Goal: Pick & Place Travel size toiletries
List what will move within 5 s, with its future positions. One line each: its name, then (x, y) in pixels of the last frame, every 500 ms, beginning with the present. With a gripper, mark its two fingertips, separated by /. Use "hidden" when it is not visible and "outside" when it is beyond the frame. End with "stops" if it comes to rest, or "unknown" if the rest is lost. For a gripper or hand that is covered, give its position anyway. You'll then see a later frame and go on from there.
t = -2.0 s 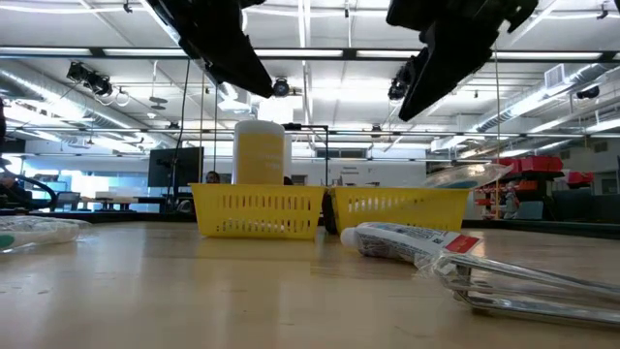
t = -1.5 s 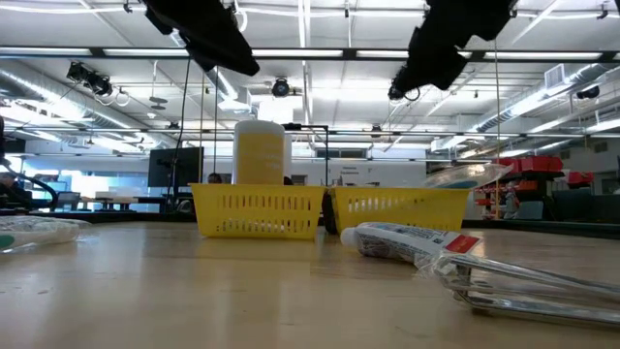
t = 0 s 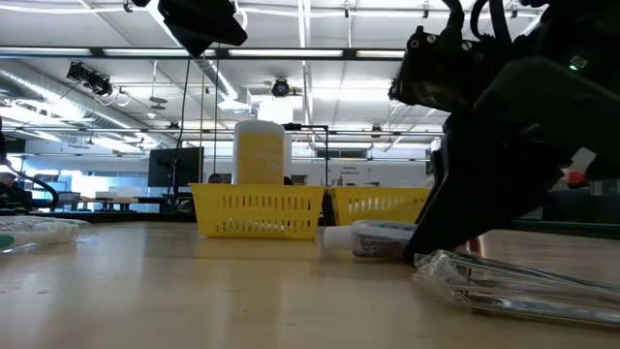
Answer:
white and red toothpaste tube: (401, 240) (389, 140) (380, 108) (373, 167) (373, 198) (375, 219) stops
robot's left gripper: (243, 37)/(231, 15) (243, 37)/(231, 16) (249, 41)/(239, 22) (251, 43)/(243, 24) (251, 43)/(243, 24) (251, 43)/(243, 24) (255, 44)/(248, 27) (249, 49)/(242, 31) (237, 76)/(234, 63) (223, 65)/(217, 47) (206, 55)/(200, 34)
robot's right gripper: (414, 264)/(412, 258) (404, 168)/(402, 172) (377, 109)/(378, 110) (375, 176)/(375, 175) (375, 192)/(376, 190) (373, 189)/(372, 186) (382, 122)/(376, 131) (455, 76)/(429, 106) (522, 66)/(473, 112) (569, 111)/(503, 156) outside/(531, 220)

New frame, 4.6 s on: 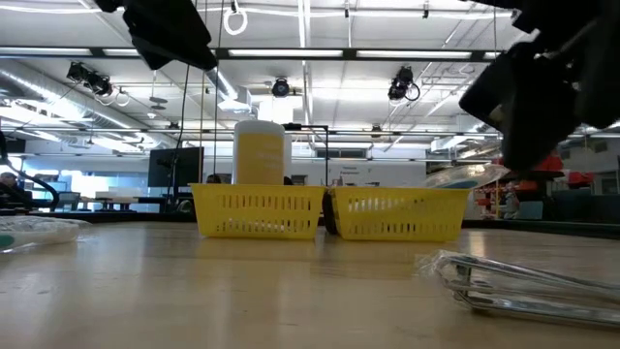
plastic-wrapped metal nail clipper: (538, 289) (539, 292) (541, 296) (523, 283) (450, 233) (342, 157) (314, 133) (308, 124) (303, 132) (279, 163) (261, 195)
robot's left gripper: (215, 64)/(209, 43) (205, 52)/(199, 31) (202, 32)/(195, 7) (208, 22)/outside (258, 39)/(254, 15) (297, 128)/(292, 112) (322, 118)/(321, 107) (307, 142)/(307, 139) (304, 147)/(304, 146) (284, 173)/(285, 173) (258, 194)/(259, 195)
robot's right gripper: (585, 124)/(513, 167) outside/(545, 246) outside/(551, 304) (565, 331)/(541, 323) (425, 249)/(420, 248) (338, 174)/(338, 177) (317, 117)/(317, 122) (312, 122)/(312, 126) (320, 138)/(320, 144) (365, 174)/(364, 178) (375, 171)/(373, 175)

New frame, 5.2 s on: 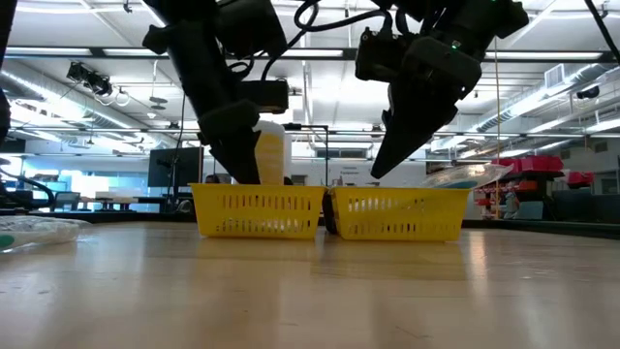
plastic-wrapped metal nail clipper: (254, 208) (254, 226) stops
plastic-wrapped green and white toothbrush: (29, 234) (29, 234) (29, 234) (29, 234) (34, 236) (92, 166) (151, 110) (207, 63) (262, 15) (280, 21) (334, 60)
robot's left gripper: (257, 194)/(258, 196) (225, 158)/(232, 150) (86, 165)/(106, 160) outside/(25, 219) (10, 253)/(32, 261) (104, 206)/(106, 206) outside outside outside outside outside
robot's right gripper: (377, 171)/(375, 176) (377, 171)/(376, 176) (375, 170)/(375, 176) (367, 161)/(367, 169) (352, 149)/(353, 158) (350, 147)/(349, 155) (297, 56)/(295, 76) outside/(267, 22) outside/(264, 12) (266, 18)/(267, 22) (318, 86)/(319, 87)

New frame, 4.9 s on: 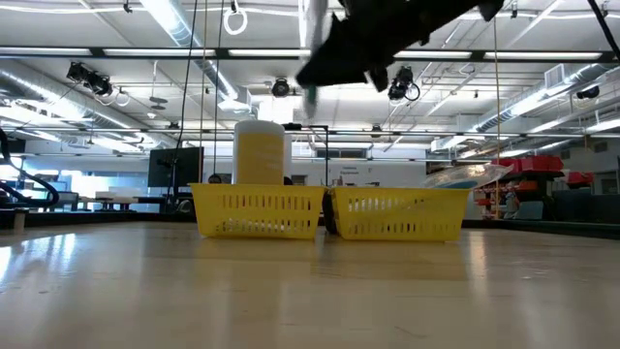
plastic-wrapped green and white toothbrush: (313, 50) (418, 98) (425, 135) (432, 173) (431, 189) stops
robot's left gripper: outside (282, 13)/(291, 9) (289, 40)/(295, 38) (291, 51)/(297, 51) (290, 54)/(296, 54) (232, 83)/(237, 84) (162, 105)/(162, 108) (62, 183)/(68, 179) outside outside outside
robot's right gripper: (295, 78)/(297, 80) (415, 130)/(414, 130) (474, 142)/(471, 142) (455, 165)/(452, 165) (449, 162)/(440, 163) (426, 130)/(415, 133) (414, 101)/(396, 112) (401, 90)/(386, 102) stops

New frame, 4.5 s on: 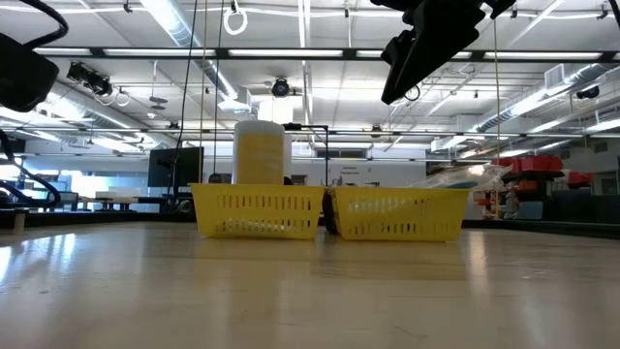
white and red toothpaste tube: hidden hidden (2, 206) (157, 96) (242, 27) (249, 31) (253, 38) (302, 62) (357, 126) (367, 168) (368, 192)
robot's left gripper: outside outside outside (187, 88)/(193, 79) (255, 17)/(261, 8) (261, 16)/(267, 7) (267, 23)/(274, 14) (266, 25)/(275, 13) stops
robot's right gripper: (400, 90)/(386, 101) (397, 88)/(383, 99) (382, 78)/(370, 91) (291, 88)/(294, 109) (246, 32)/(250, 59) (240, 27)/(244, 49) (242, 40)/(245, 50) (288, 70)/(290, 74) (366, 146)/(367, 145) (371, 185)/(372, 184) (377, 195)/(379, 191)

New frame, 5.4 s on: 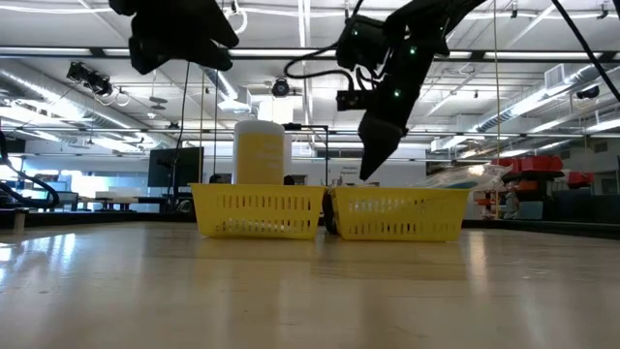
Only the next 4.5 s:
plastic-wrapped metal nail clipper: hidden hidden hidden hidden hidden (64, 183) (231, 143) (268, 190) (265, 221) (265, 221)
robot's left gripper: (233, 64)/(238, 44) (140, 106)/(147, 75) outside/(24, 165) outside outside (84, 188)/(89, 186) (243, 136)/(246, 135) (270, 183)/(273, 183) (261, 196)/(268, 199) (251, 131)/(257, 130)
robot's right gripper: (363, 180)/(367, 174) (350, 168)/(353, 164) (345, 159)/(348, 157) (335, 152)/(339, 152) (331, 149)/(334, 150) (331, 148)/(334, 150) (359, 126)/(362, 130) (365, 86)/(367, 94) (361, 83)/(363, 91) (381, 66)/(380, 76)

